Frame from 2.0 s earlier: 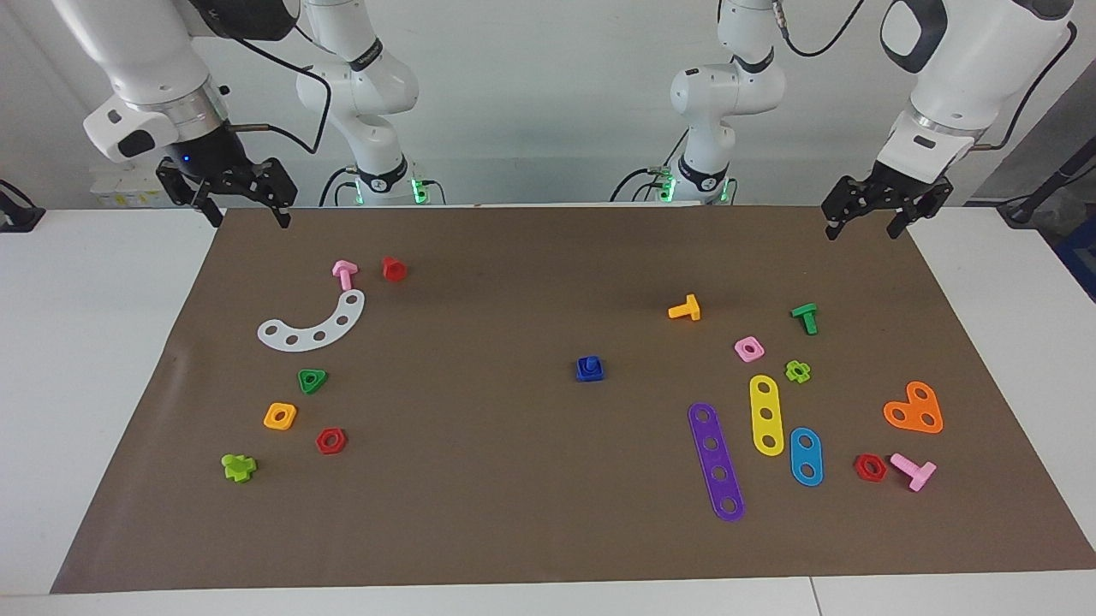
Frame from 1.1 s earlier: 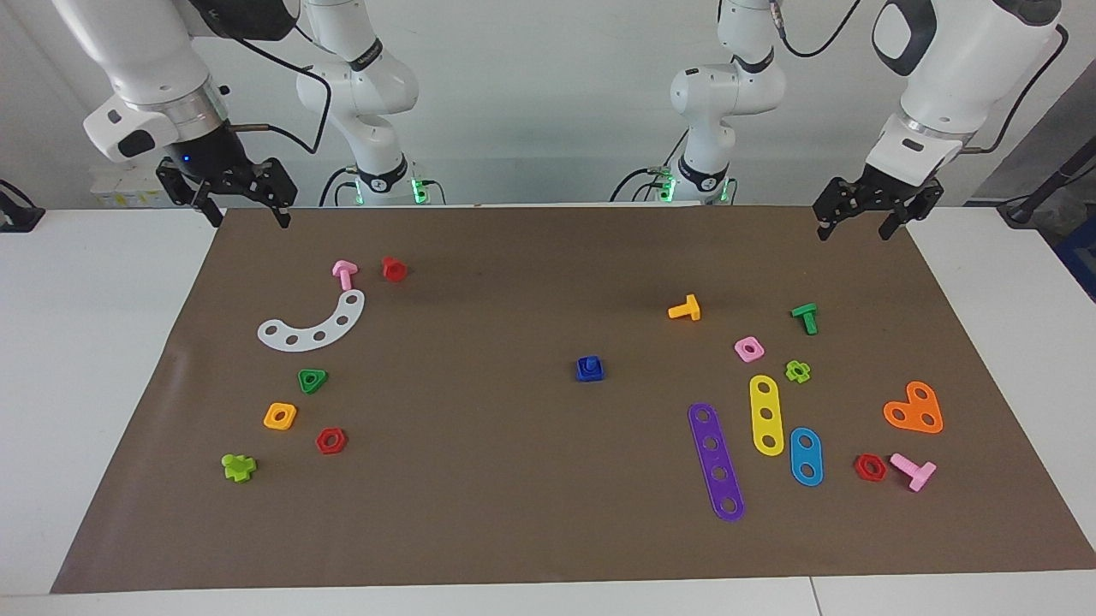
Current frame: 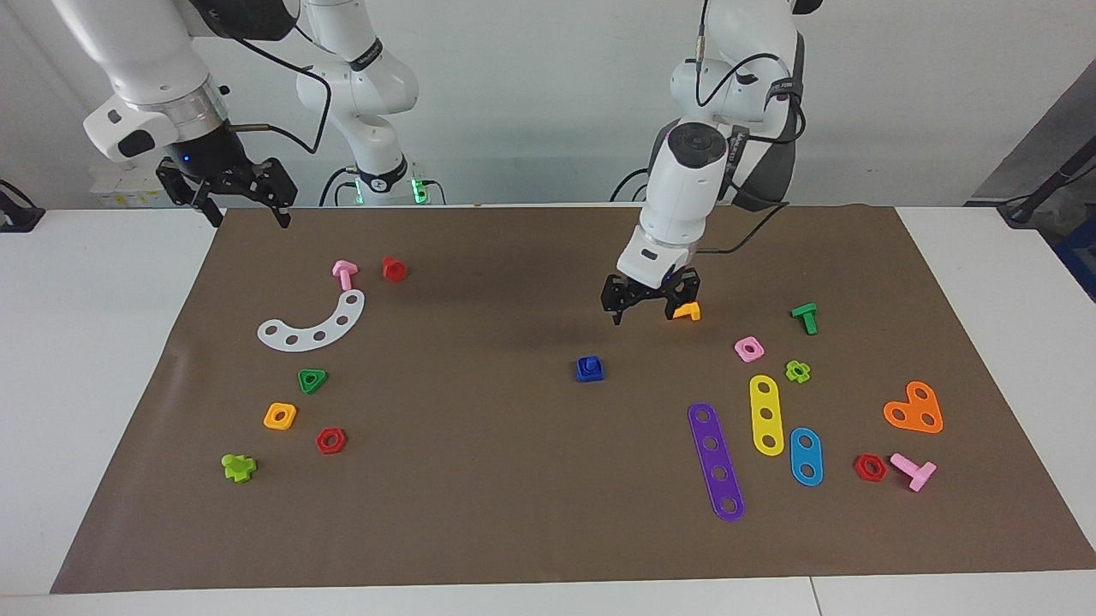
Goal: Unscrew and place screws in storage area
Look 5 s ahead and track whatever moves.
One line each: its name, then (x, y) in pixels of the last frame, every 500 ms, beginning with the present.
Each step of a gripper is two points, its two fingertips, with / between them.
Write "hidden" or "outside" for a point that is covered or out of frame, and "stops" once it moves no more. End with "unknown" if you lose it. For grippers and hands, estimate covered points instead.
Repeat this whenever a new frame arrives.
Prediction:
blue square nut: (589, 366) (589, 366) (589, 366) (589, 366) (589, 365) (589, 365) (596, 362) (622, 365) (694, 366) stops
robot's left gripper: (614, 324)/(662, 319) (576, 364)/(618, 361) (574, 370)/(612, 367) (575, 371)/(608, 369) (575, 370)/(603, 368) (578, 370)/(601, 369) (581, 368)/(604, 366) (615, 368)/(640, 365) (684, 364)/(708, 366) (692, 361)/(719, 365) (740, 341)/(790, 343)
robot's right gripper: (220, 221)/(283, 223) (220, 221)/(283, 223) (220, 221)/(283, 223) (220, 221)/(283, 223) (220, 221)/(283, 223) (220, 221)/(283, 223) (220, 221)/(283, 223) (220, 221)/(283, 223) (220, 221)/(283, 223) (225, 220)/(288, 221) (239, 234)/(303, 233)

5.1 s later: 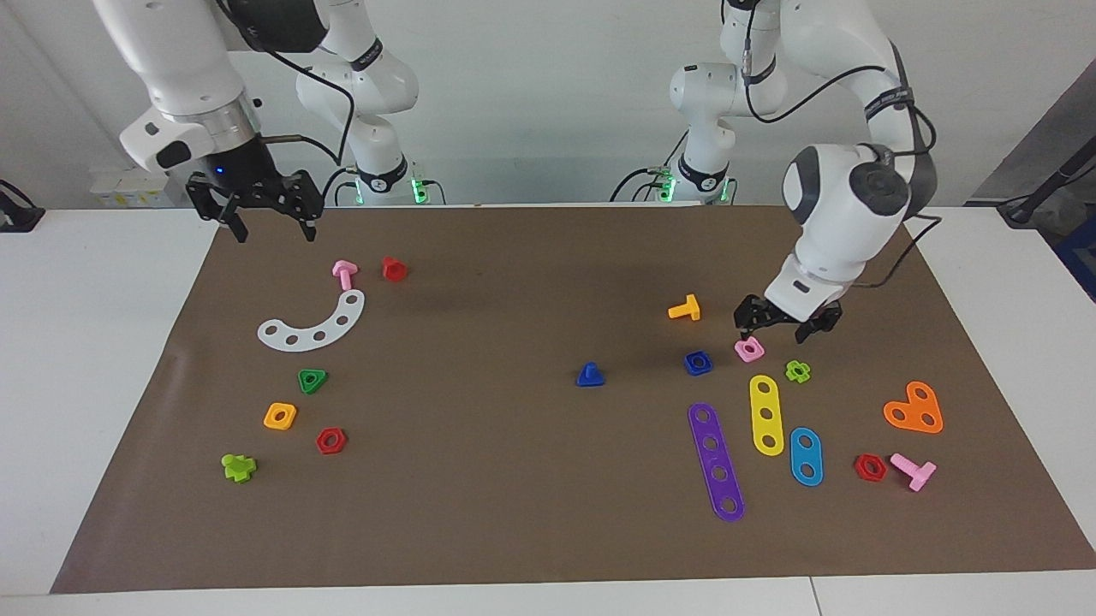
blue triangle-head screw: (589, 375) (589, 375) (589, 375) (589, 375) (589, 375) (589, 375) (589, 375) (580, 375) (522, 376) (390, 380) (344, 382)
robot's left gripper: (757, 327)/(808, 328) (820, 255)/(873, 252) (824, 217)/(880, 214) (812, 233)/(867, 231) (816, 232)/(871, 230) (836, 231)/(894, 228) (832, 239)/(889, 237) (826, 241)/(882, 238) (861, 238)/(912, 229) (842, 238)/(896, 234) (822, 238)/(879, 237)
robot's right gripper: (262, 244)/(325, 243) (454, 314)/(509, 312) (562, 348)/(609, 347) (563, 372)/(609, 368) (573, 372)/(605, 368) (576, 373)/(600, 371) (578, 373)/(598, 371) (583, 374)/(593, 374) (508, 367)/(519, 367) (363, 376)/(374, 377) (333, 378)/(342, 378)

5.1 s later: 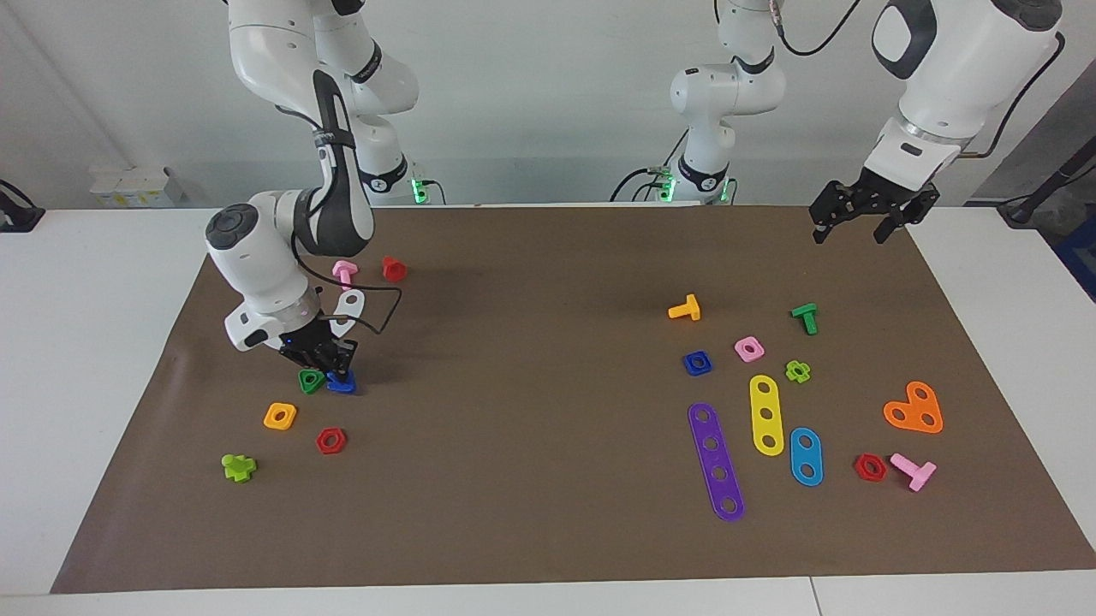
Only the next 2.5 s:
robot's right gripper: (336, 377)/(345, 378) (337, 375)/(357, 376) (275, 334)/(327, 336) (220, 241)/(279, 246) (219, 223)/(278, 228) (227, 228)/(289, 232)

